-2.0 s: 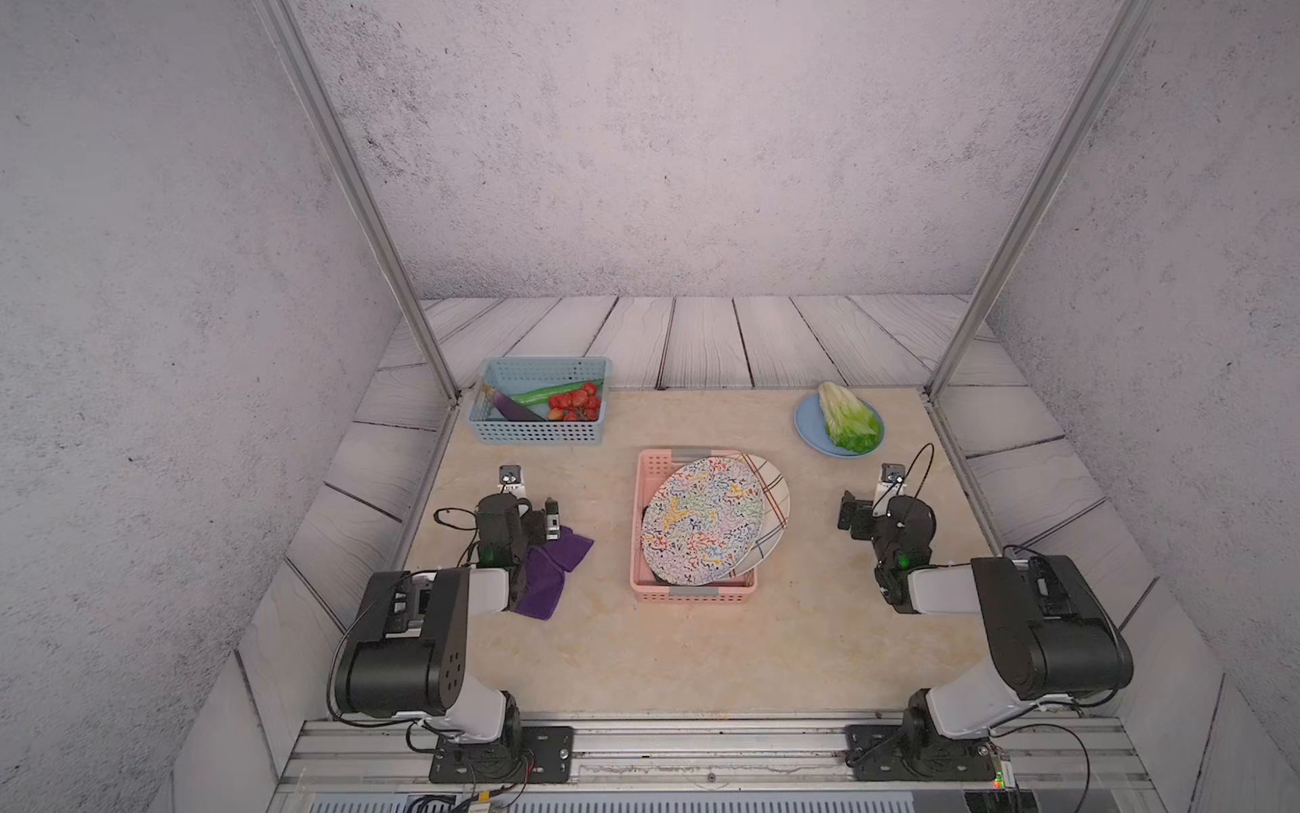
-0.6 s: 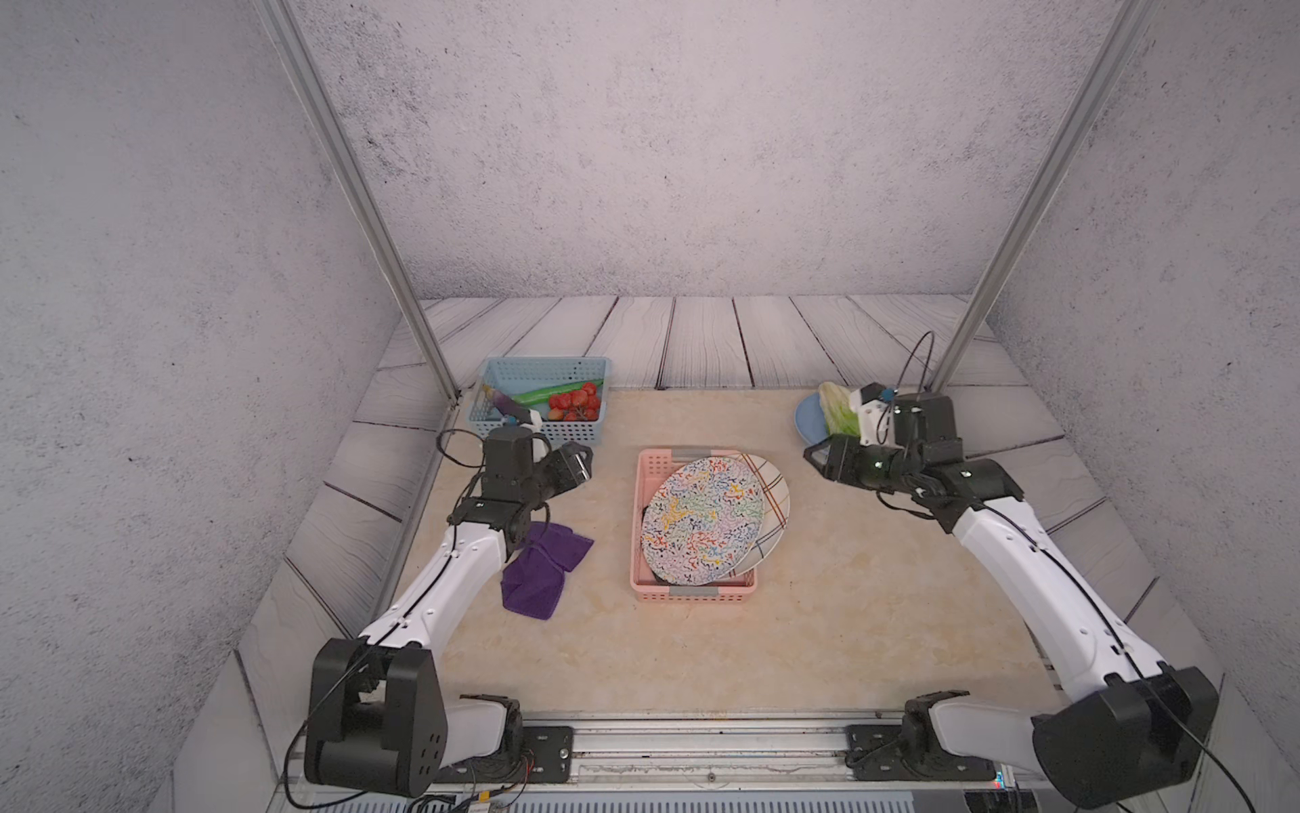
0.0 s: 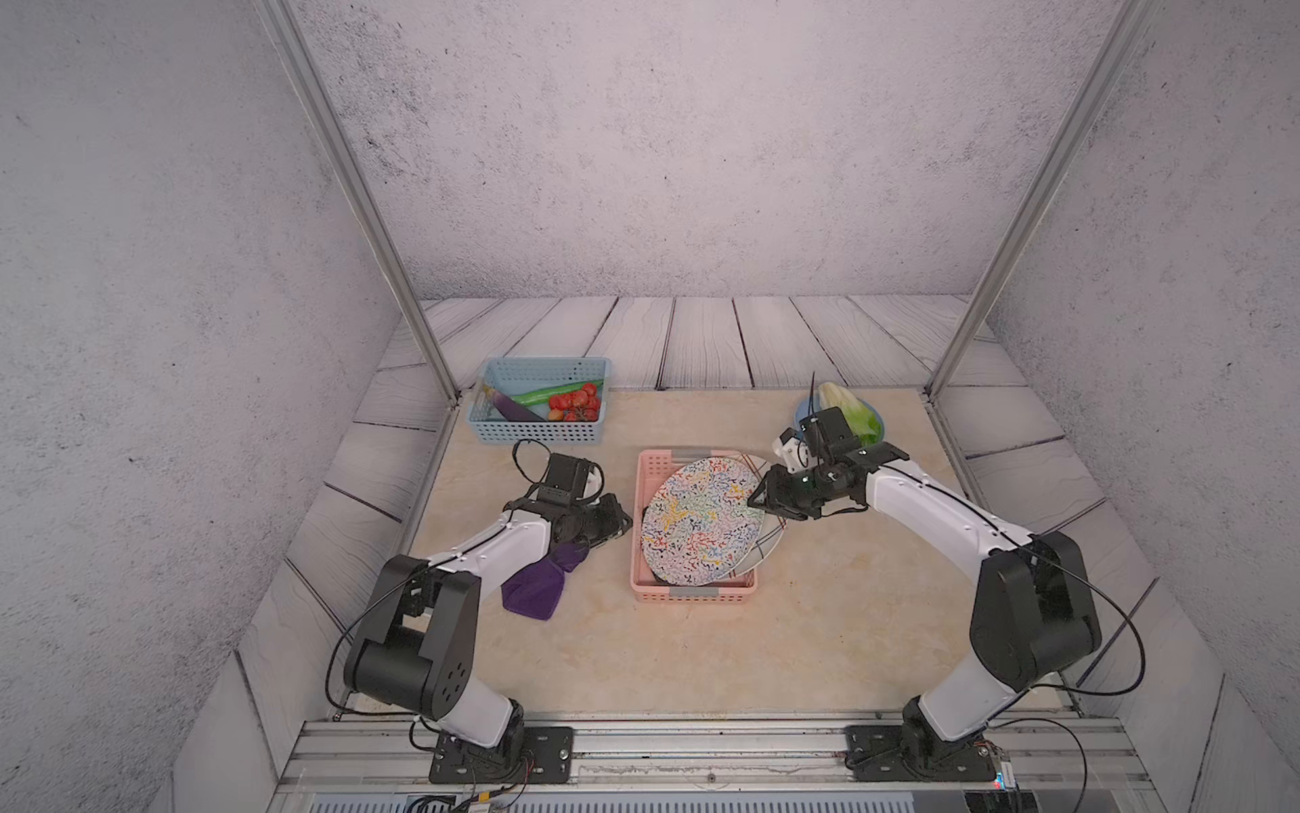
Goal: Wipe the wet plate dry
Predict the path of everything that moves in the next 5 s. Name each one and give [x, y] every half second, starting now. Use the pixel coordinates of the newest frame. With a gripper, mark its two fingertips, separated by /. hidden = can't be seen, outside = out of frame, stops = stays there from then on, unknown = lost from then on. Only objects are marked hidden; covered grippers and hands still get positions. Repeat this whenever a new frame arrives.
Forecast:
multicoloured speckled round plate: [703, 520] [701, 520] [721, 484] [734, 496] [741, 502] [730, 485] [731, 483] [703, 507] [694, 516] [697, 503] [725, 482]
purple cloth: [542, 567] [542, 567] [542, 567] [544, 559] [569, 547] [677, 522] [705, 515] [656, 478] [697, 463] [673, 466] [712, 504]
robot's left gripper: [625, 526]/[633, 522] [628, 526]/[635, 522] [536, 523]/[577, 501] [533, 560]/[570, 537] [571, 501]/[575, 499] [687, 525]/[692, 524] [704, 500]/[709, 500] [656, 455]/[661, 455] [718, 469]/[723, 471] [666, 449]/[671, 449] [739, 515]/[744, 516]
robot's right gripper: [748, 503]/[763, 509] [714, 510]/[726, 516] [744, 484]/[746, 484] [775, 498]/[777, 499] [766, 510]/[768, 511] [757, 490]/[759, 491] [764, 481]/[765, 483] [728, 521]/[729, 523] [726, 519]/[727, 520] [740, 506]/[741, 507] [754, 493]/[755, 494]

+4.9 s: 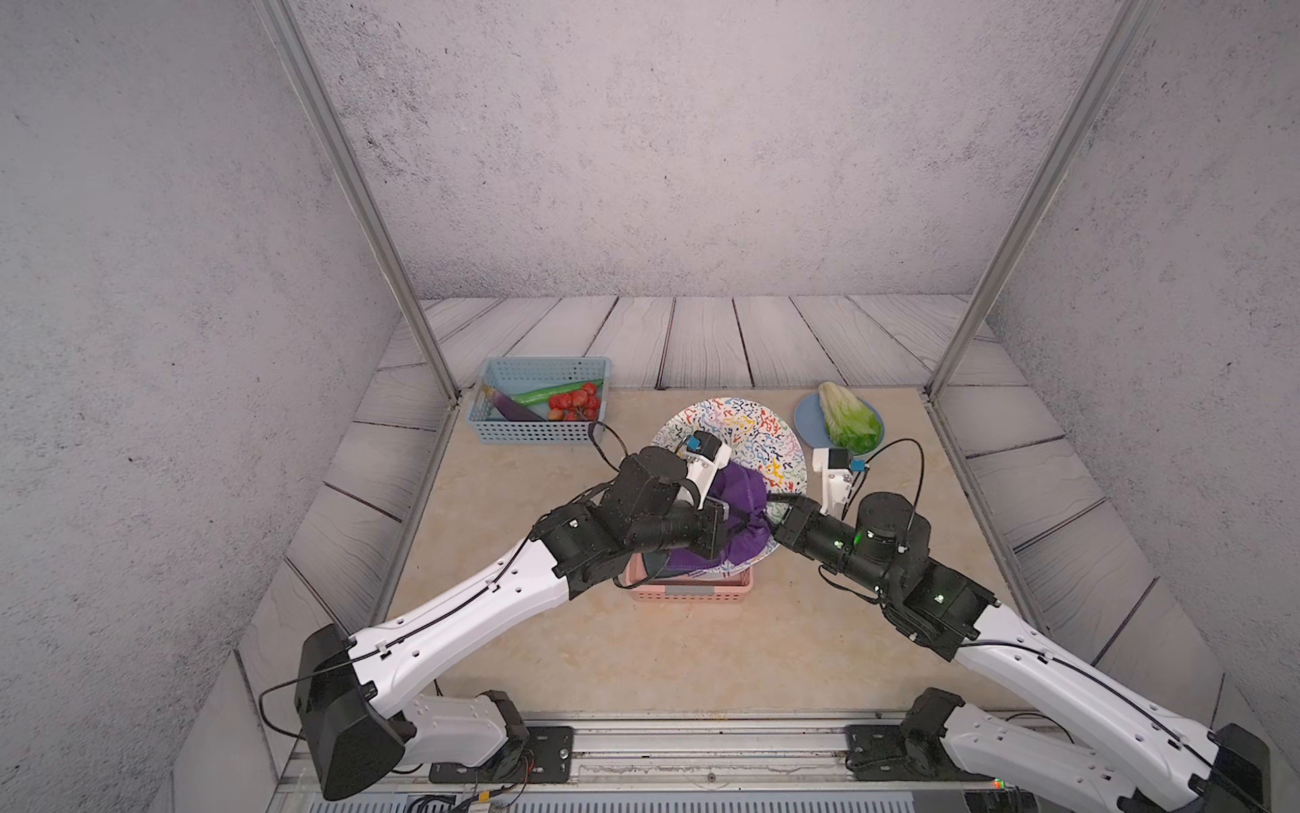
multicoloured speckled round plate: [725, 484] [726, 477] [742, 451] [737, 395] [730, 366] [739, 351] [753, 332] [755, 329] [710, 387] [678, 444] [670, 475]
purple cloth: [723, 516] [669, 457] [637, 410] [664, 423] [677, 409] [665, 401] [650, 420] [644, 436] [673, 441] [674, 420] [682, 423]
robot's left gripper: [741, 517]/[746, 519] [701, 472]/[706, 472] [629, 395]/[630, 392] [697, 376]/[694, 372] [675, 351]/[670, 348] [713, 337]/[709, 334] [753, 338]/[749, 334] [657, 417]/[659, 417] [716, 439]/[721, 439] [654, 386]/[660, 386] [731, 433]/[736, 436]
robot's right gripper: [749, 498]/[751, 499] [759, 486]/[760, 487] [800, 476]/[799, 476] [762, 445]/[760, 444] [807, 370]/[803, 369] [799, 367]/[795, 366] [784, 383]/[780, 382] [774, 373]/[772, 374] [724, 428]/[725, 429] [704, 463]/[705, 463] [689, 491]/[690, 491]

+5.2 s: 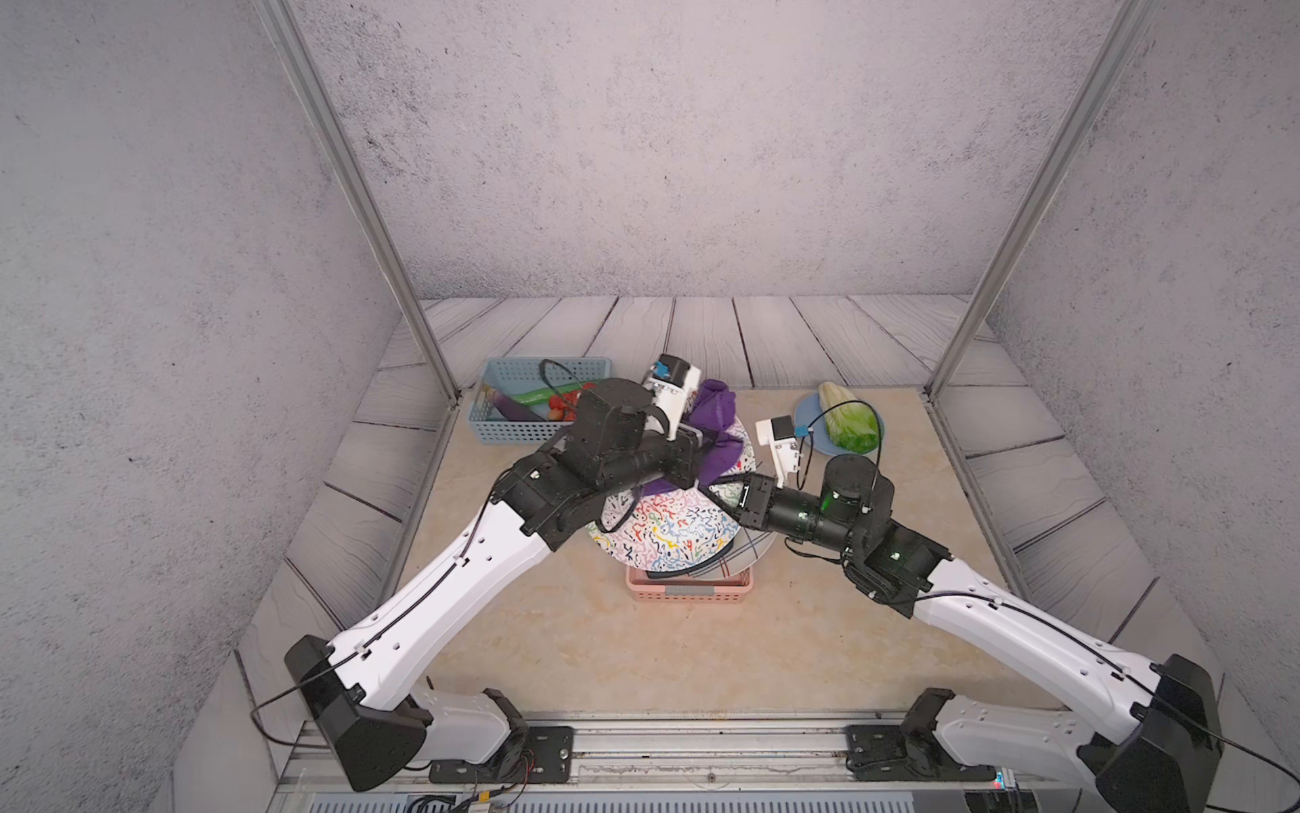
multicoloured speckled round plate: [670, 482] [716, 421] [732, 385] [731, 359] [747, 317] [735, 323] [698, 364] [663, 408] [646, 463] [664, 479] [723, 406]
purple cloth: [693, 435] [635, 458] [660, 450] [694, 411] [717, 424] [714, 455] [695, 453] [663, 443] [613, 416] [666, 435] [575, 427]
robot's left gripper: [708, 433]/[713, 435] [654, 462]/[658, 462] [660, 413]/[660, 409] [722, 391]/[719, 387] [712, 357]/[707, 354] [651, 428]/[650, 425] [680, 439]/[685, 439] [647, 435]/[652, 435] [633, 401]/[639, 401] [715, 445]/[721, 448] [582, 411]/[585, 408]
robot's right gripper: [699, 485]/[700, 485] [742, 444]/[744, 445] [794, 388]/[792, 389] [753, 396]/[751, 396] [749, 393]/[746, 393] [765, 369]/[764, 370] [711, 407]/[711, 408] [704, 416]/[705, 417] [671, 477]/[672, 477] [679, 491]/[680, 491] [756, 433]/[756, 434]

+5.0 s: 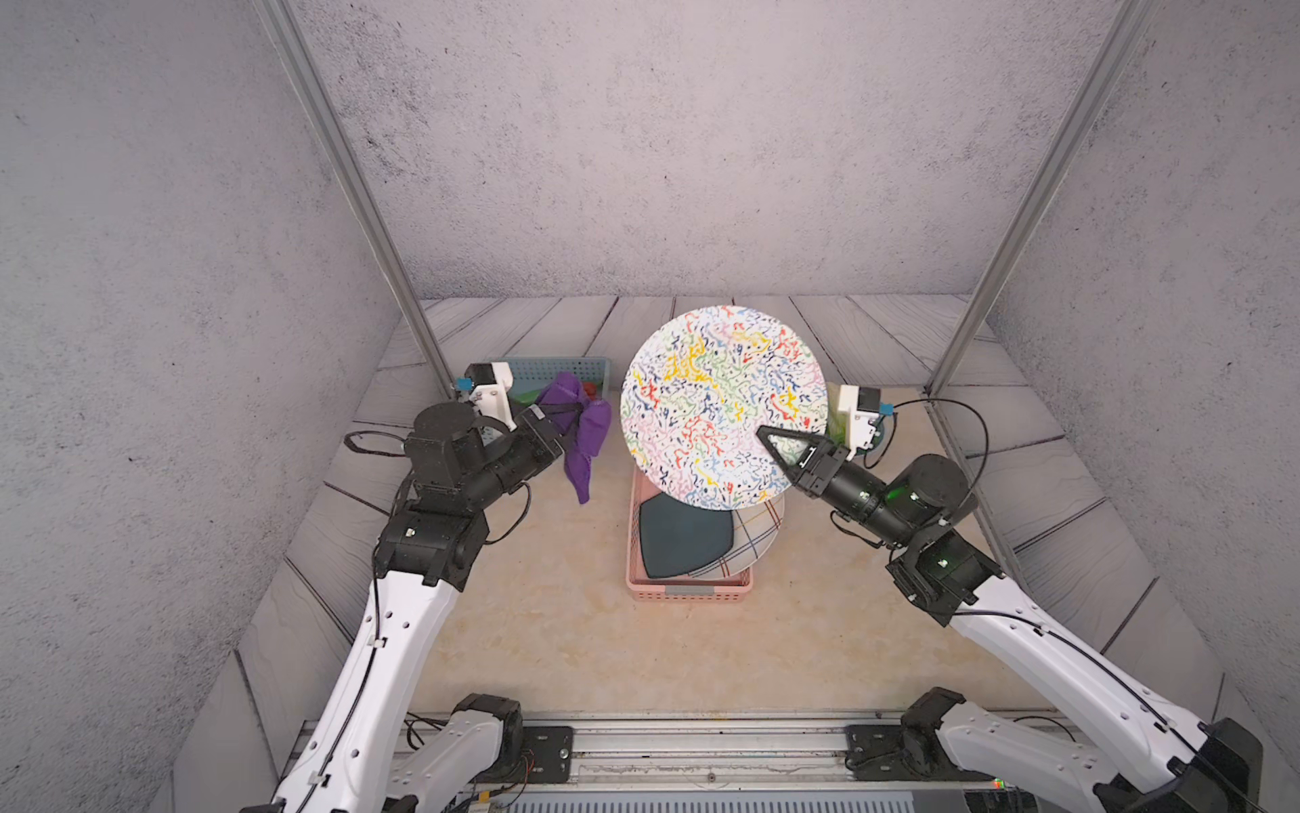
multicoloured speckled round plate: [723, 406] [705, 386] [721, 364] [767, 364] [891, 452] [837, 507] [799, 502] [800, 525] stops
purple cloth: [575, 427] [654, 406] [699, 416] [698, 428] [557, 458] [583, 493] [579, 501] [564, 521] [564, 556] [573, 554] [582, 552]
robot's left gripper: [582, 411]/[585, 408] [654, 360]/[651, 356] [691, 364]/[688, 361] [711, 412]/[710, 409] [575, 448]/[578, 447] [596, 478]/[600, 477] [594, 485]/[599, 484] [566, 501]/[571, 499] [580, 532]/[585, 531] [610, 548]/[615, 546] [617, 552]/[622, 550]
robot's right gripper: [756, 433]/[756, 434] [748, 410]/[746, 411] [775, 378]/[773, 378] [802, 375]/[801, 376] [918, 492]/[920, 494] [848, 528]/[850, 530] [808, 516]/[814, 520] [823, 546]/[860, 568] [762, 499]/[777, 502] [716, 518]/[737, 520] [689, 525]/[706, 529]

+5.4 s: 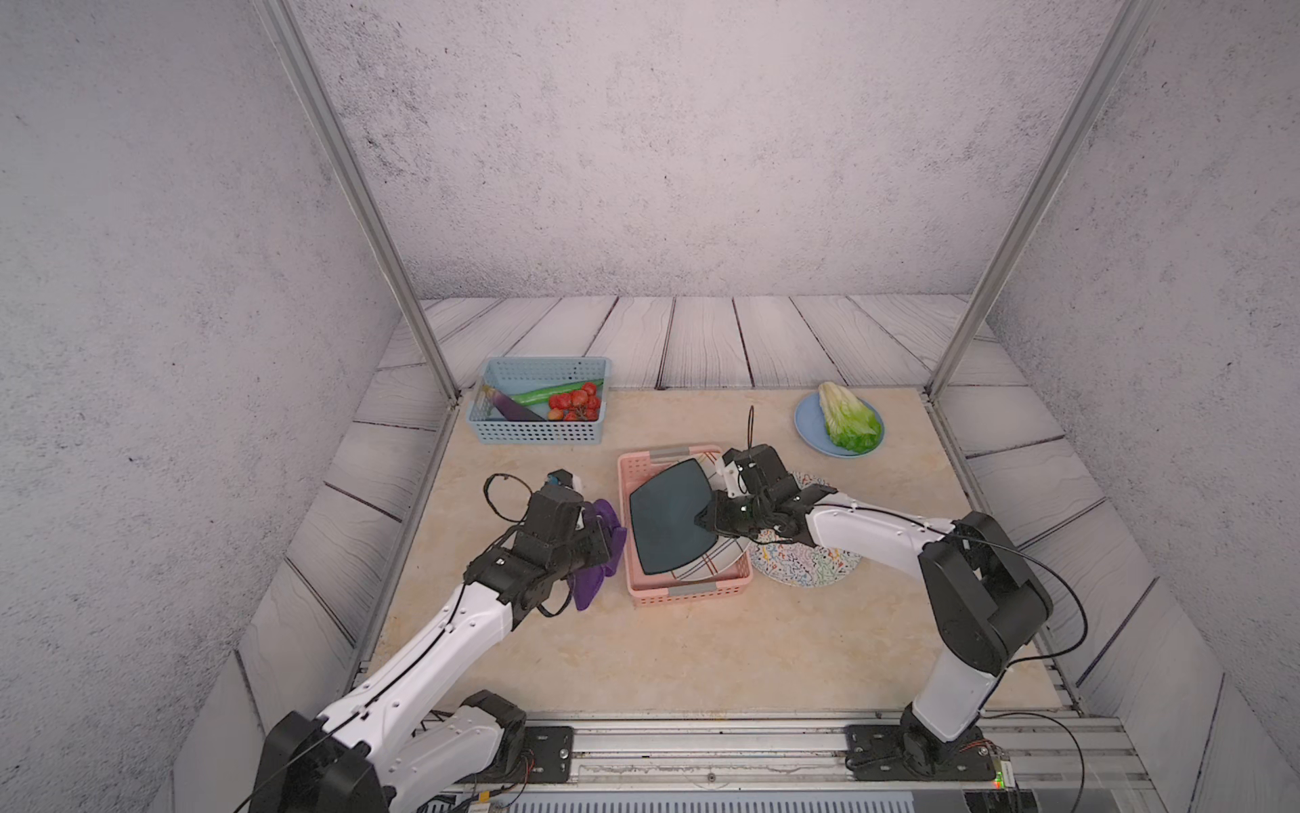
purple cloth: [589, 551] [642, 527] [655, 511] [620, 493] [677, 487] [679, 483] [674, 468] [668, 453] [678, 425] [701, 441] [575, 427]
dark teal square plate: [674, 516] [676, 491] [688, 476] [673, 491] [658, 522] [659, 518] [674, 475] [689, 432] [725, 370] [717, 362] [695, 421]
robot's left gripper: [604, 534]/[609, 533] [643, 509]/[648, 508] [702, 513]/[707, 513] [635, 487]/[640, 486] [678, 478]/[683, 478] [680, 473]/[685, 473] [613, 442]/[616, 440] [649, 399]/[647, 395] [685, 399]/[682, 396] [702, 414]/[700, 411] [611, 416]/[615, 416]
robot's right gripper: [696, 520]/[699, 521] [702, 501]/[704, 502] [708, 490]/[709, 492] [693, 501]/[695, 503] [684, 526]/[686, 527] [680, 530]/[682, 531] [739, 467]/[739, 468] [736, 452]/[734, 452] [754, 406]/[751, 406] [749, 397]/[746, 397] [727, 438]/[728, 439]

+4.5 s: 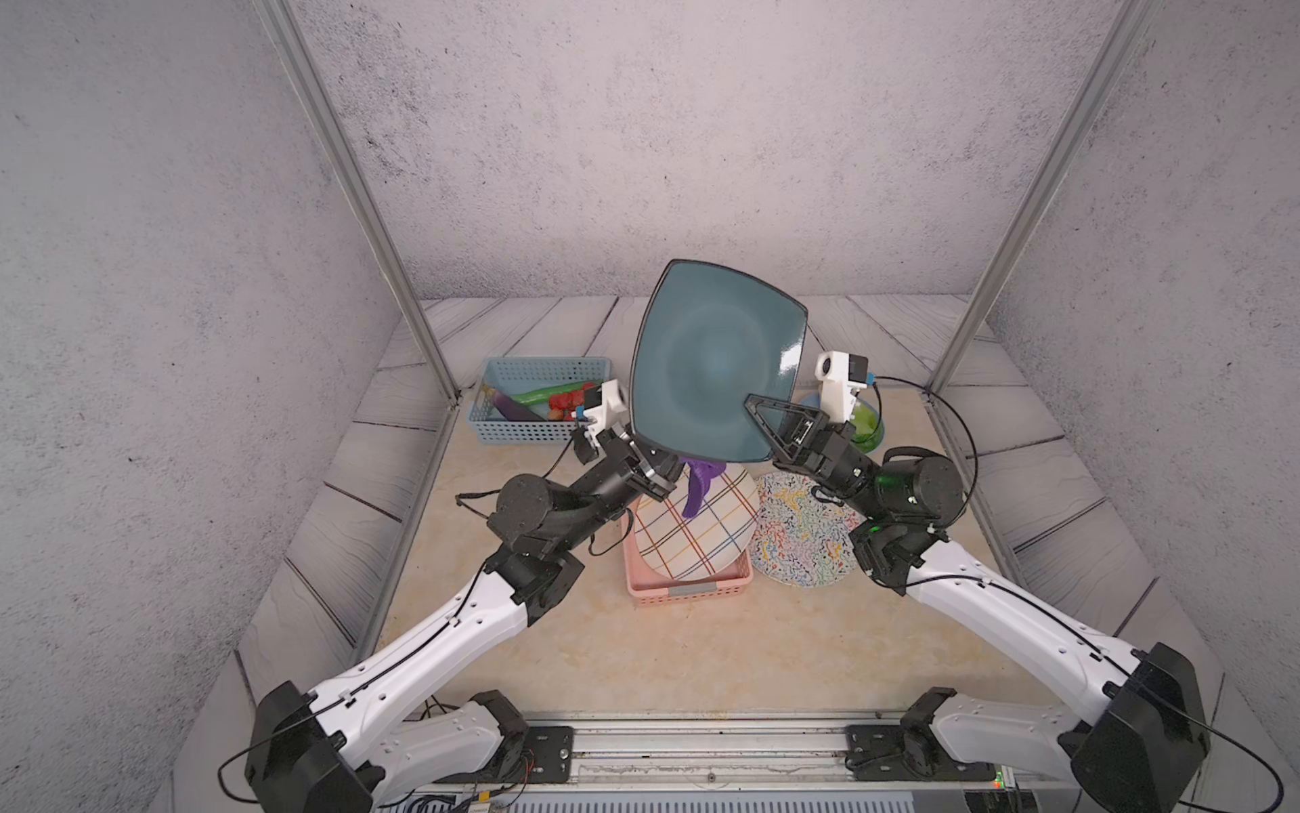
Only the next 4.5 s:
purple cloth: [701, 441] [575, 427] [593, 444] [612, 461] [668, 460] [647, 446] [597, 459] [628, 456] [662, 444] [670, 427]
dark teal square plate: [717, 362] [695, 421] [686, 435] [678, 450] [667, 472] [667, 492] [712, 452] [696, 425] [680, 409] [691, 400]
robot's left gripper: [702, 414]/[700, 411] [611, 416]/[615, 416] [709, 482]/[714, 482] [666, 458]/[671, 457] [692, 448]/[697, 448] [682, 429]/[688, 430] [603, 445]/[606, 444] [634, 403]/[632, 400] [702, 416]/[699, 413] [697, 386]/[693, 383]
robot's right gripper: [749, 397]/[746, 397] [727, 438]/[728, 439] [718, 453]/[719, 454] [712, 455]/[713, 457] [693, 488]/[695, 489] [690, 502]/[692, 503] [729, 496]/[730, 496] [738, 442]/[738, 443] [730, 419]/[728, 420] [728, 426]/[726, 426]

